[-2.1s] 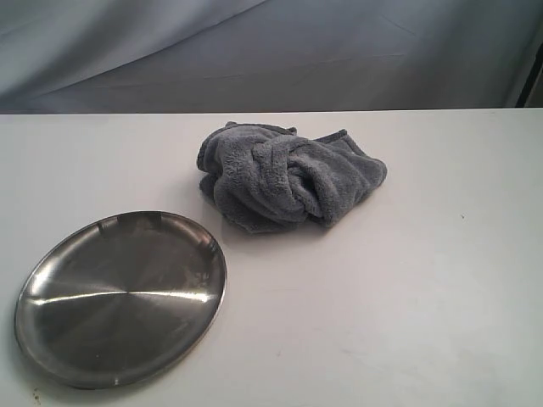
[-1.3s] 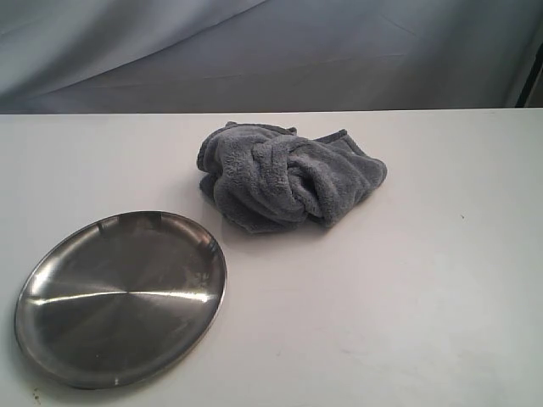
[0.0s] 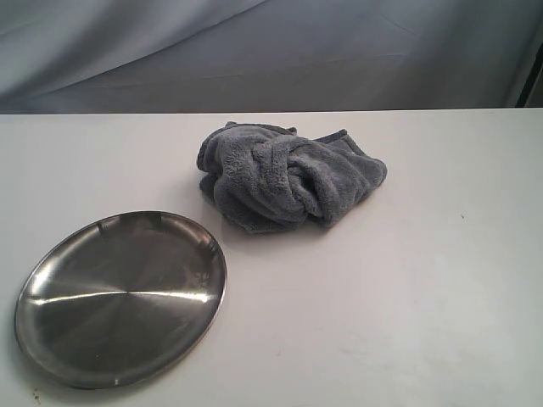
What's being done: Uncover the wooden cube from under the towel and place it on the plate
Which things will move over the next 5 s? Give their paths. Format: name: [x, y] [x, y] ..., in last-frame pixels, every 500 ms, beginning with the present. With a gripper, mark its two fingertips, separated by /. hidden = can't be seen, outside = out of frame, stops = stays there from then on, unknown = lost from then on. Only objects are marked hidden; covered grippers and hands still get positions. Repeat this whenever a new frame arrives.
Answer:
robot's right gripper: outside outside [538, 111]/[538, 111] [458, 138]/[458, 138] [349, 135]/[349, 135] [306, 133]/[306, 133] [293, 100]/[293, 100] [286, 84]/[286, 84] [286, 81]/[286, 81] [286, 84]/[286, 84] [280, 108]/[280, 108]

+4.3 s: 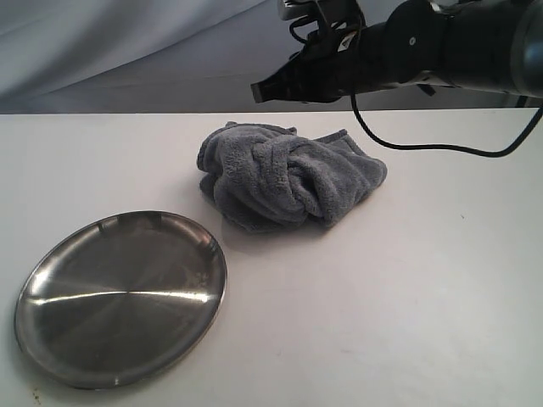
grey towel: [287, 176] [287, 176] [287, 176] [287, 176] [287, 176] [287, 176] [287, 176] [285, 176] [279, 175] [272, 173] [263, 178]
robot's right gripper: [286, 82]/[286, 82] [286, 95]/[286, 95] [227, 102]/[227, 102] [270, 48]/[270, 48] [309, 143]/[309, 143] [210, 126]/[210, 126] [275, 52]/[275, 52] [237, 164]/[282, 118] [231, 174]/[274, 140] [242, 172]/[245, 170] [227, 96]/[230, 94]

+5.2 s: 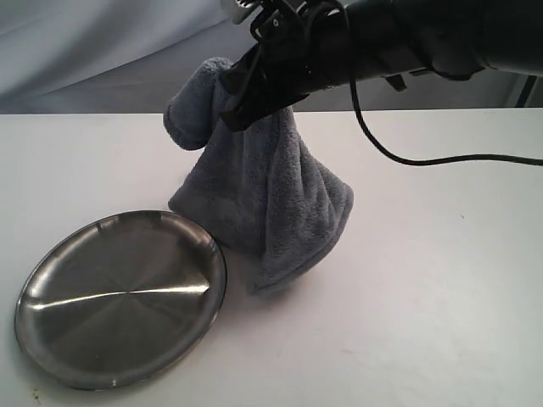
grey towel: [258, 181] [259, 150] [281, 131] [311, 113] [342, 108] [373, 110] [377, 170] [340, 232] [356, 326] [360, 346] [357, 346]
robot's right gripper: [226, 82]/[229, 79] [229, 31]/[233, 27] outside outside outside outside outside [309, 15]/[312, 7] [342, 242]/[343, 237] [296, 374]/[316, 319] [286, 285]/[298, 244]

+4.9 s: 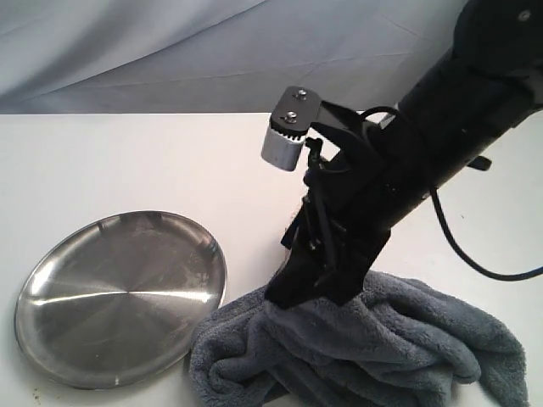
robot's right gripper: [274, 306]/[289, 253] [339, 274]/[339, 272] outside outside [295, 302]/[296, 299] [305, 179]/[305, 178] [318, 187]/[318, 187] [287, 201]/[331, 139] [302, 249]/[332, 186] [312, 251]/[342, 190] [313, 245]/[339, 193]

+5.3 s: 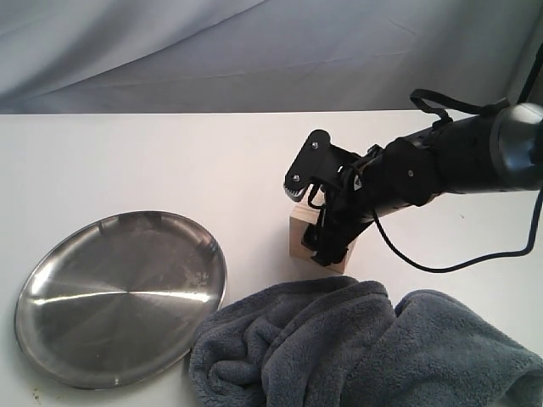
wooden cube: [326, 227] [319, 201] [295, 182] [211, 197] [156, 232] [137, 265] [129, 273] [120, 280] stops
robot's right gripper: [310, 242]/[337, 191] [303, 228]/[334, 179] [294, 185]/[333, 137] [191, 204]/[230, 141] [114, 236]/[158, 176] [106, 286]/[146, 227] [91, 295]/[132, 233] [91, 297]/[133, 236] [77, 287]/[126, 211] [80, 148]/[141, 51] outside

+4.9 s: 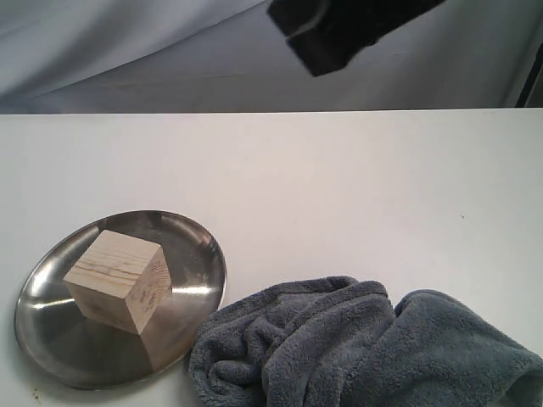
robot's right gripper: [277, 21]/outside outside outside outside outside outside outside outside outside outside outside

